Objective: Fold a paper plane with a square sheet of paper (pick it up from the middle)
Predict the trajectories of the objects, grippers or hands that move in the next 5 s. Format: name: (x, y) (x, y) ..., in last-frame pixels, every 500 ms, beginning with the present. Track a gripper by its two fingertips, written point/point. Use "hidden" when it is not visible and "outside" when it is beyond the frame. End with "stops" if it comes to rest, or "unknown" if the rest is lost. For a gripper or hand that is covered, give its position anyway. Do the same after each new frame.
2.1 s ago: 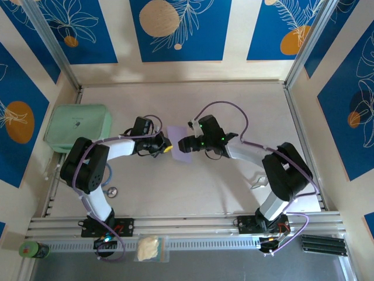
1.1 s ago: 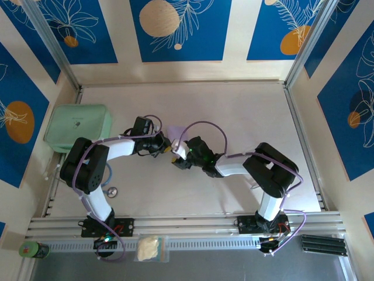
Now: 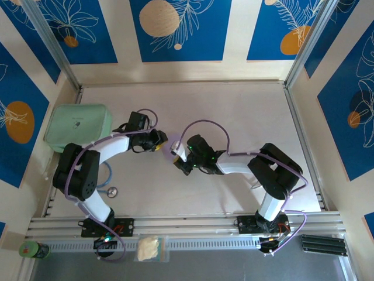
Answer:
robot's left gripper: (163, 145)/(167, 141) (170, 146)/(172, 145) (172, 150)/(173, 149) (173, 149)/(173, 149) (173, 149)/(173, 149) (172, 148)/(173, 147) (170, 148)/(170, 148) (170, 148)/(170, 148) (170, 148)/(171, 148) (166, 143)/(168, 142) (170, 157)/(172, 156)

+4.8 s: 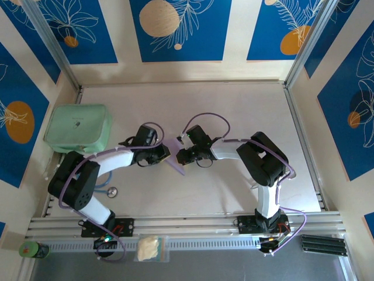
robot's right gripper: (178, 159)/(179, 159) (178, 159)/(179, 159) (178, 159)/(178, 159) (178, 159)/(178, 159) (178, 159)/(178, 159) (179, 151)/(184, 151) (177, 166)/(178, 166) (178, 168)/(179, 168) (180, 168)/(180, 168) (180, 168)/(181, 168) (184, 172)/(185, 172)

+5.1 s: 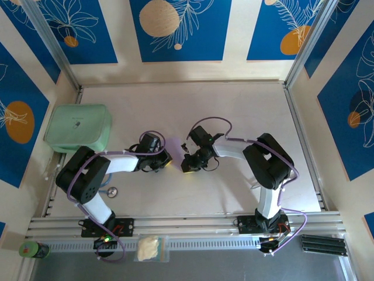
robot's right gripper: (184, 172)/(185, 172) (179, 167)/(180, 166) (181, 171)/(183, 171) (182, 169)/(184, 169) (179, 165)/(181, 165) (179, 166)/(180, 166) (180, 168)/(181, 168) (183, 171)/(184, 171) (178, 168)/(180, 168) (181, 172)/(182, 172) (184, 172)/(185, 172)

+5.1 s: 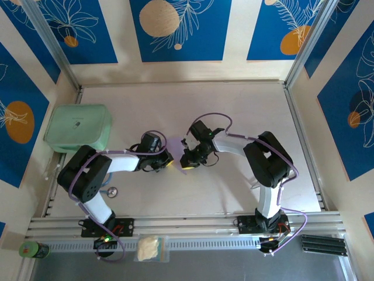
robot's left gripper: (172, 161)/(172, 161) (172, 161)/(173, 160) (173, 160)/(174, 159) (176, 163)/(176, 163) (169, 161)/(170, 160) (161, 150)/(161, 150) (170, 156)/(171, 156) (171, 156)/(171, 156) (170, 156)/(171, 156) (171, 155)/(171, 155) (159, 147)/(165, 142)
robot's right gripper: (183, 168)/(184, 168) (180, 169)/(181, 169) (181, 170)/(181, 170) (181, 170)/(181, 170) (182, 170)/(182, 170) (181, 169)/(181, 169) (180, 164)/(180, 164) (179, 160)/(180, 160) (181, 166)/(181, 166) (185, 169)/(185, 169) (182, 154)/(184, 154)

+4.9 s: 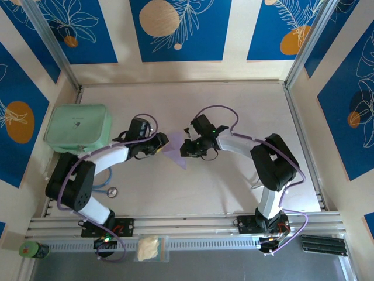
robot's left gripper: (162, 146)/(168, 142) (159, 155)/(164, 150) (164, 153)/(166, 151) (167, 149)/(168, 148) (168, 148)/(168, 148) (168, 148)/(168, 147) (168, 148)/(169, 148) (166, 148)/(168, 146) (158, 149)/(159, 147) (168, 155)/(169, 153) (170, 154)/(172, 152)
robot's right gripper: (182, 155)/(185, 155) (181, 154)/(183, 154) (182, 155)/(184, 155) (182, 155)/(184, 155) (182, 148)/(187, 147) (176, 158)/(182, 154) (178, 160)/(184, 156) (180, 159)/(182, 157) stops

